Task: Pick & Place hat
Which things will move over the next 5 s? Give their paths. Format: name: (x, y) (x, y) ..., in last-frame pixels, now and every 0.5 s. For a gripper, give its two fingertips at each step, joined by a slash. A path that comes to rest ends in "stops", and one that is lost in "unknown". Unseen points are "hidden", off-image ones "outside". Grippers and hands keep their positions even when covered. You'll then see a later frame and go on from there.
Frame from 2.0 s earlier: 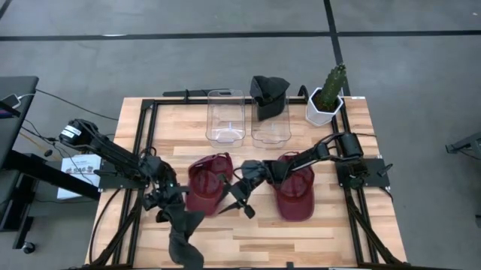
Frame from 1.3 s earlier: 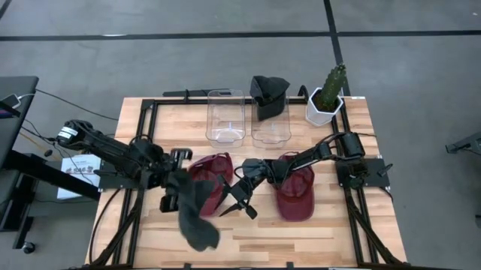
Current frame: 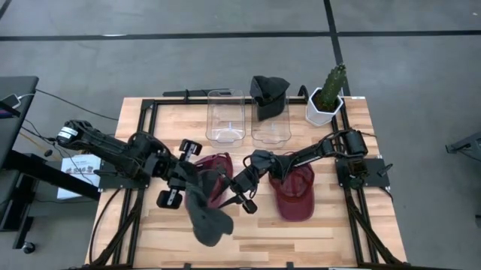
dark grey baseball cap: (206, 207) (206, 211) (205, 215) (204, 218) (208, 219) (208, 220) (207, 220) (207, 219) (209, 218) stops

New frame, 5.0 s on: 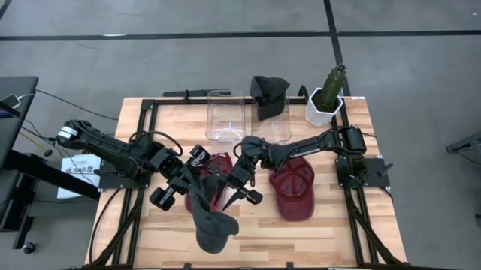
dark grey baseball cap: (212, 218) (212, 218) (210, 222) (210, 222) (211, 221) (212, 222) (214, 223) (214, 222) (205, 196) (211, 177) (223, 162)
maroon baseball cap: (208, 184) (208, 184) (208, 184) (208, 184) (208, 184) (208, 184) (208, 184) (208, 184) (209, 184) (214, 181) (220, 177)
robot's left gripper: (199, 191)/(199, 191) (201, 195)/(201, 196) (199, 200)/(199, 200) (199, 199)/(199, 200) (199, 200)/(199, 200) (198, 201)/(198, 202) (200, 202)/(200, 203) (205, 202)/(201, 206) (194, 188)/(186, 197) (189, 177)/(183, 185) (199, 149)/(198, 157)
robot's right gripper: (222, 211)/(215, 206) (224, 212)/(217, 208) (224, 214)/(219, 211) (217, 203)/(211, 198) (217, 205)/(205, 195) (212, 205)/(205, 199) (210, 202)/(210, 202) (210, 200)/(210, 200) (206, 178)/(206, 178) (216, 160)/(216, 160) (245, 145)/(245, 145)

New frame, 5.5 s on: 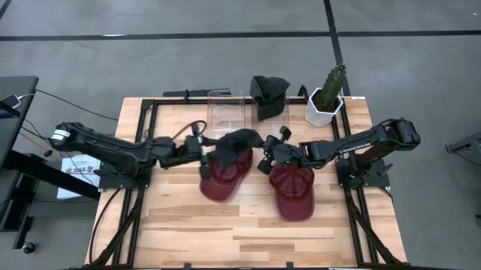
dark grey baseball cap: (234, 147) (233, 158) (232, 160) (232, 160) (232, 160) (232, 160) (231, 161) (230, 161) (230, 160) (230, 159) (232, 156)
robot's left gripper: (226, 142)/(228, 148) (233, 144)/(235, 150) (233, 146)/(234, 152) (232, 147)/(233, 152) (228, 142)/(230, 147) (228, 147)/(230, 152) (227, 150)/(228, 155) (227, 152)/(228, 157) (225, 148)/(228, 155) (225, 143)/(227, 151) (227, 140)/(228, 142)
robot's right gripper: (258, 143)/(258, 143) (258, 151)/(258, 151) (257, 153)/(257, 153) stops

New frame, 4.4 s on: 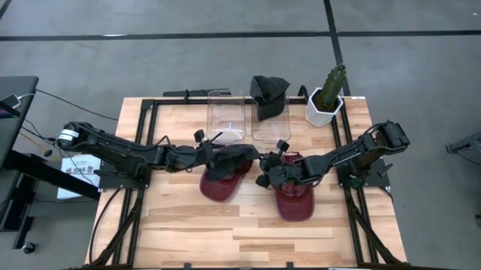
dark grey baseball cap: (230, 160) (232, 156) (233, 156) (232, 156) (233, 154) (233, 151) (236, 146) (241, 160) (246, 173) stops
robot's left gripper: (225, 146)/(228, 154) (225, 138)/(227, 142) (229, 141)/(229, 142) (229, 141)/(229, 142) (230, 138)/(231, 139) (234, 137)/(234, 137) (236, 129)/(237, 130) (243, 143)/(244, 144) (252, 161)/(252, 163) stops
robot's right gripper: (257, 155)/(257, 154) (257, 155)/(257, 154) (257, 155)/(257, 155) (255, 162)/(258, 156) (265, 169)/(267, 161) (275, 169)/(277, 161) (289, 168)/(290, 161) (277, 175)/(278, 167) (275, 182)/(274, 173) (261, 171)/(263, 158) (255, 167)/(257, 153)

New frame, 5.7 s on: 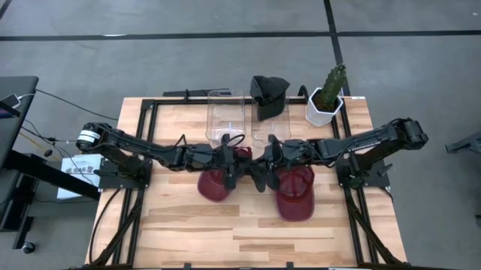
dark grey baseball cap: (248, 171) (246, 163) (244, 148) (260, 117) (264, 110) (264, 112) (264, 116) (266, 114) (271, 110) (271, 104) (272, 104)
robot's left gripper: (251, 158)/(252, 161) (244, 149)/(245, 158) (230, 148)/(231, 157) (227, 164)/(226, 173) (226, 169)/(225, 179) stops
robot's right gripper: (250, 164)/(250, 164) (250, 161)/(250, 161) (257, 139)/(257, 139) (267, 109)/(267, 109) (271, 99)/(271, 99) (270, 107)/(270, 107) (265, 108)/(265, 108) (268, 104)/(268, 104) (276, 93)/(276, 93) (278, 88)/(279, 87) (276, 90)/(279, 85)

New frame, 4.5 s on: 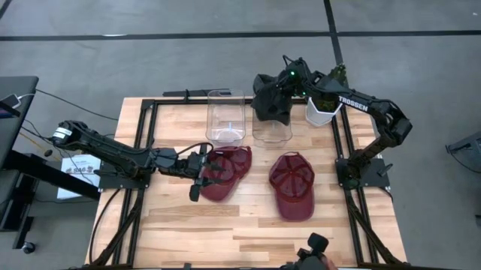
dark grey baseball cap: (271, 104) (272, 104) (272, 104) (273, 103) (272, 110) (272, 116) (271, 122) (272, 116) (273, 109) (274, 103) (274, 102)
robot's right gripper: (278, 88)/(279, 87) (276, 90)/(279, 85) (279, 86)/(284, 80) (279, 81)/(282, 77) (276, 74)/(279, 71) (283, 69)/(286, 66) (273, 129)/(273, 126) (266, 138)/(266, 137) (272, 101)/(273, 101) (280, 83)/(280, 83) (276, 80)/(276, 80)

